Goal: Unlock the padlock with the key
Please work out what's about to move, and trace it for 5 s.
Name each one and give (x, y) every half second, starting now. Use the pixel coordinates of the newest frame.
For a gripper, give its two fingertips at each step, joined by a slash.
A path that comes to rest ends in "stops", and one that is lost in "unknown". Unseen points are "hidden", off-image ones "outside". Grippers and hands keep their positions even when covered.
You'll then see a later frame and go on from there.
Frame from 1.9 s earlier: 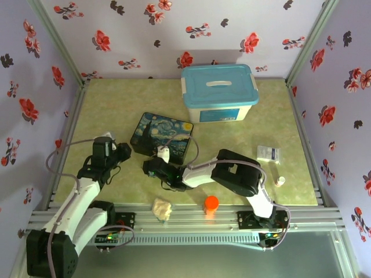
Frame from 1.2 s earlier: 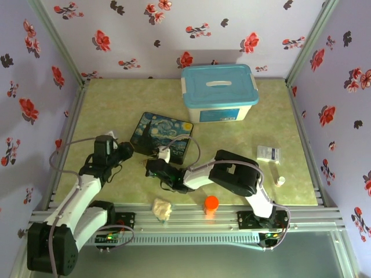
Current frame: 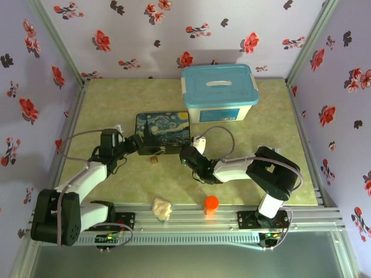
brass padlock: (155, 158) (158, 156) (158, 156) (163, 155) (164, 155) hidden hidden hidden hidden hidden hidden
robot's left gripper: (132, 142)/(140, 139) (139, 155)/(139, 155) (147, 163)/(148, 163) (157, 158)/(157, 158) (164, 162)/(165, 162) (134, 148)/(139, 146) (135, 151)/(140, 149) (134, 150)/(140, 148) (135, 150)/(141, 147) (132, 142)/(144, 138) (132, 139)/(143, 135)
robot's right gripper: (185, 149)/(190, 150) (186, 147)/(195, 148) (168, 155)/(178, 154) (174, 157)/(183, 156) (176, 156)/(186, 156) (165, 155)/(177, 154) (162, 155)/(173, 154) (162, 155)/(168, 155) (167, 160)/(175, 159) (160, 154)/(172, 152) (164, 155)/(173, 154)

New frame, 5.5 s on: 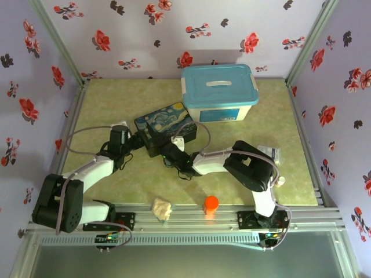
brass padlock: hidden (169, 151) (170, 149) (172, 148) (175, 146) (177, 145) (180, 146) (182, 147) (183, 148) hidden hidden
small metal key: hidden (164, 155) (165, 153) (166, 152) (169, 149) (171, 150) (174, 150) (176, 151) (177, 152) hidden hidden
robot's left gripper: (133, 139)/(143, 134) (134, 136)/(145, 132) (136, 134)/(147, 129) (136, 133)/(146, 129) (137, 132)/(146, 129) (137, 132)/(146, 129) (136, 134)/(146, 130) (133, 135)/(145, 130) (134, 135)/(145, 131) (133, 140)/(145, 137) (132, 144)/(144, 140)
robot's right gripper: (168, 155)/(174, 155) (170, 154)/(171, 155) (168, 152)/(169, 152) (170, 149)/(170, 149) (176, 148)/(176, 148) (178, 147)/(178, 147) (184, 149)/(184, 149) (193, 156)/(193, 156) (187, 149)/(197, 151) (180, 150)/(191, 150) (180, 148)/(190, 147)

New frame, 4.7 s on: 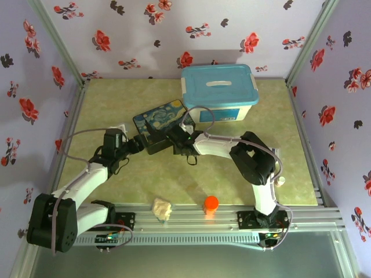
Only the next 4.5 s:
robot's left gripper: (133, 142)/(144, 138) (132, 144)/(144, 139) (132, 144)/(144, 140) (132, 144)/(144, 140) (132, 144)/(144, 140) (132, 145)/(144, 141) (133, 146)/(144, 142) (122, 146)/(139, 142) (97, 132)/(119, 129) (95, 135)/(115, 131)
robot's right gripper: (179, 148)/(191, 148) (184, 149)/(192, 149) (188, 150)/(198, 149) (193, 150)/(199, 149) (200, 152)/(205, 152) (212, 153)/(216, 152) (205, 149)/(216, 148) (228, 129)/(249, 133) (257, 134)/(277, 140) (252, 131)/(272, 136)

